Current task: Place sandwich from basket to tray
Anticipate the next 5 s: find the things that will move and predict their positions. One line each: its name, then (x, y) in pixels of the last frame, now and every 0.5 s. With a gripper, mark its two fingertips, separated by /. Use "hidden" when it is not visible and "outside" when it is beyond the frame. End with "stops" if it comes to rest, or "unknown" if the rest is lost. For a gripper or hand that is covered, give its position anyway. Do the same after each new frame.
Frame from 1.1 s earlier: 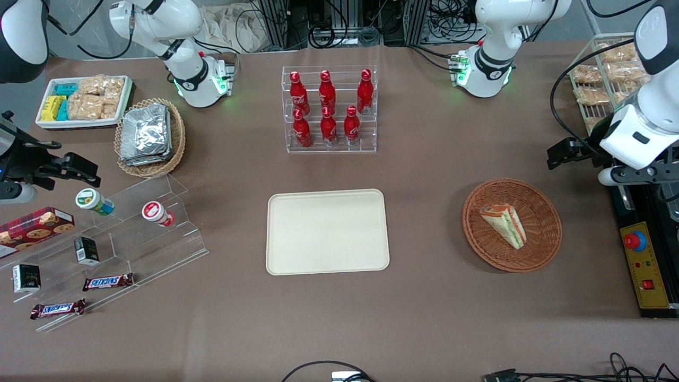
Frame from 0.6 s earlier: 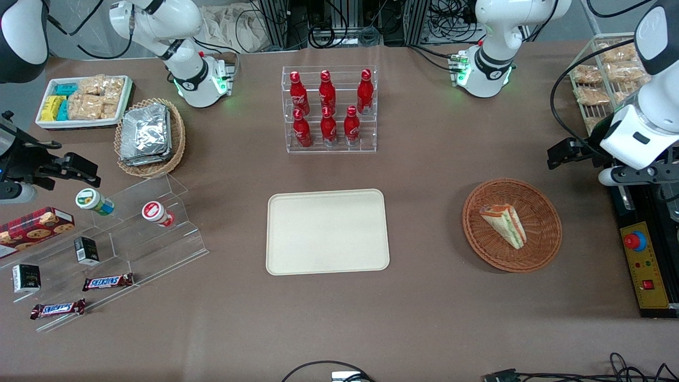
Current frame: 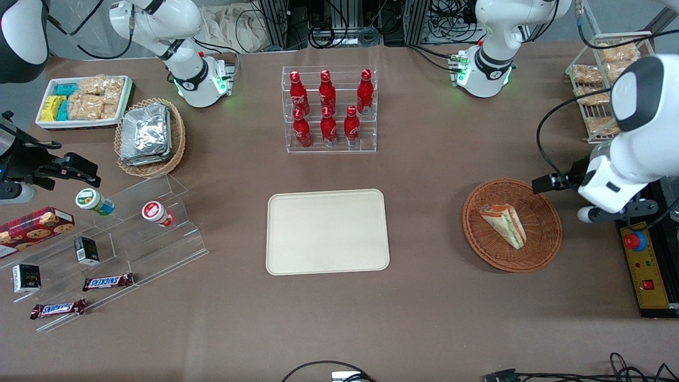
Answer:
wrapped triangular sandwich: (505, 224) (505, 224) (505, 224) (505, 224) (505, 224) (510, 221) (515, 213) (468, 207) (409, 215) (377, 223) (371, 225)
gripper: (536, 189)/(572, 184) (519, 215)/(551, 206) (504, 226)/(532, 216) (502, 228)/(527, 217) (496, 230)/(517, 218) (503, 228)/(513, 222) (522, 213)/(529, 212) (460, 205)/(468, 206) (401, 215)/(407, 216) (373, 221)/(379, 222) (369, 222)/(378, 223)

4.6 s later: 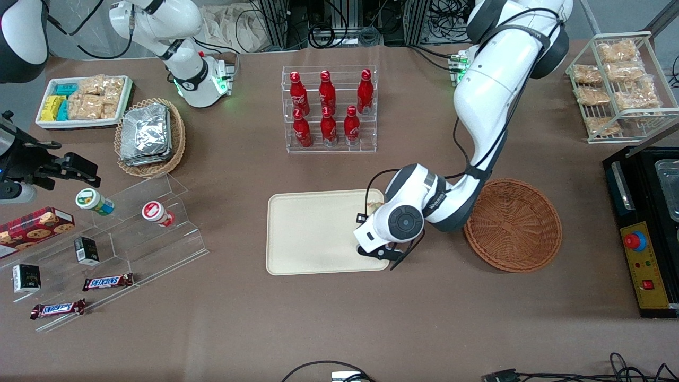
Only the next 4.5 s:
gripper: (371, 221)/(377, 222) (367, 222)/(380, 224) (360, 222)/(387, 227) (371, 231)/(402, 236) (468, 203)/(507, 202) (531, 180)/(573, 183) (540, 170)/(581, 174) (551, 161)/(594, 164) (552, 156)/(596, 161) (555, 153)/(599, 158)

